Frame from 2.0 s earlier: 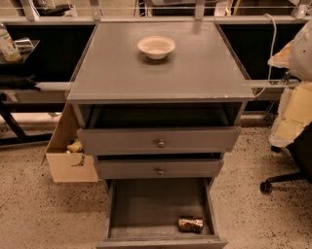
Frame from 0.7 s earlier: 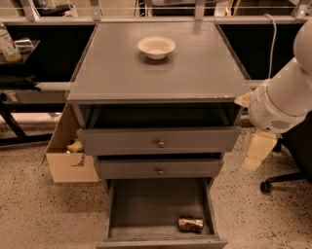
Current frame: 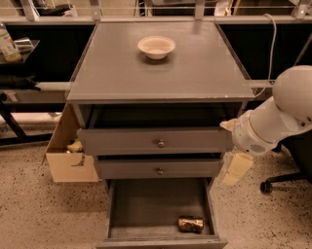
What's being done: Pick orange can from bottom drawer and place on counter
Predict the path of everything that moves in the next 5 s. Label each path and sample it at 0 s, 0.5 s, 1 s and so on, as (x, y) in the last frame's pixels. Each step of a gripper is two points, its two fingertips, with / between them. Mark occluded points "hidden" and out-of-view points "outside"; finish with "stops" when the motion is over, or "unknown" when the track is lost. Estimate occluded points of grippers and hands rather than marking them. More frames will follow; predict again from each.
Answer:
robot gripper: (220, 124)/(228, 183) (217, 134)/(225, 192) (214, 143)/(223, 200) (209, 152)/(220, 208) (205, 162)/(216, 215) (200, 162)/(210, 216) (186, 159)/(198, 213) (186, 160)/(199, 213) (185, 162)/(199, 214) (186, 170)/(200, 221) (188, 178)/(202, 227)

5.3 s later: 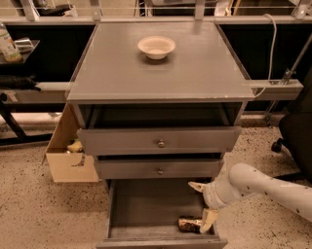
robot gripper: (189, 183)/(202, 231) (189, 187)/(201, 232) (190, 188)/(200, 232) (189, 189)/(197, 231) (187, 191)/(195, 231) (186, 193)/(193, 231) (186, 193)/(192, 231) (187, 194)/(193, 232) (187, 195)/(192, 232) (186, 198)/(192, 232) (185, 204)/(191, 230)

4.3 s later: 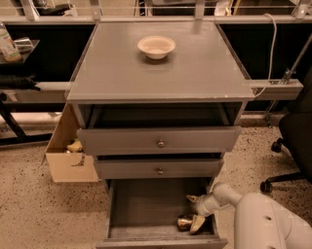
orange can: (190, 222) (190, 222) (190, 218) (189, 214) (189, 210) (191, 209) (193, 207) (199, 200) (201, 193) (201, 184) (203, 174)
robot gripper: (186, 196)/(192, 232) (185, 202)/(191, 230) (185, 203)/(190, 227) (186, 203)/(190, 223) (187, 202)/(190, 219) (188, 200)/(192, 218) (190, 198)/(195, 216) (195, 190)/(202, 210) (196, 182)/(203, 203) (196, 173)/(204, 194) (197, 164)/(205, 184)

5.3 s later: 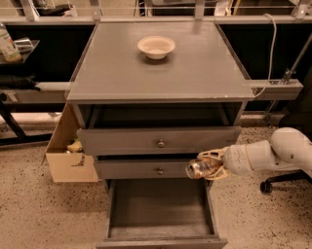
orange can: (204, 167) (205, 160) (205, 152) (213, 142) (230, 117) (225, 92) (223, 83) (219, 76) (215, 70) (213, 69) (209, 67)
robot gripper: (198, 157)/(206, 178) (197, 148)/(207, 171) (197, 139)/(208, 164) (204, 128)/(215, 155) (222, 105)/(231, 132) (221, 79)/(223, 109) (220, 70)/(221, 101) (217, 63)/(217, 93) (214, 57)/(214, 85) (212, 56)/(211, 84) (210, 54)/(208, 80)

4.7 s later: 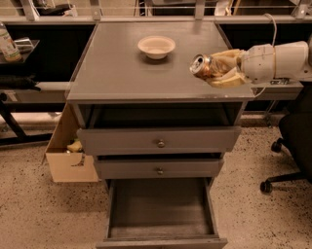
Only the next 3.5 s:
orange can: (211, 68) (208, 66) (207, 64) (207, 62) (208, 62) (202, 66) (197, 72) (195, 77)
robot gripper: (210, 56)/(210, 84) (209, 53)/(207, 78) (210, 52)/(205, 74) (210, 51)/(205, 72) (211, 50)/(205, 71) (210, 48)/(204, 77) (212, 45)/(204, 80) (214, 43)/(205, 81)

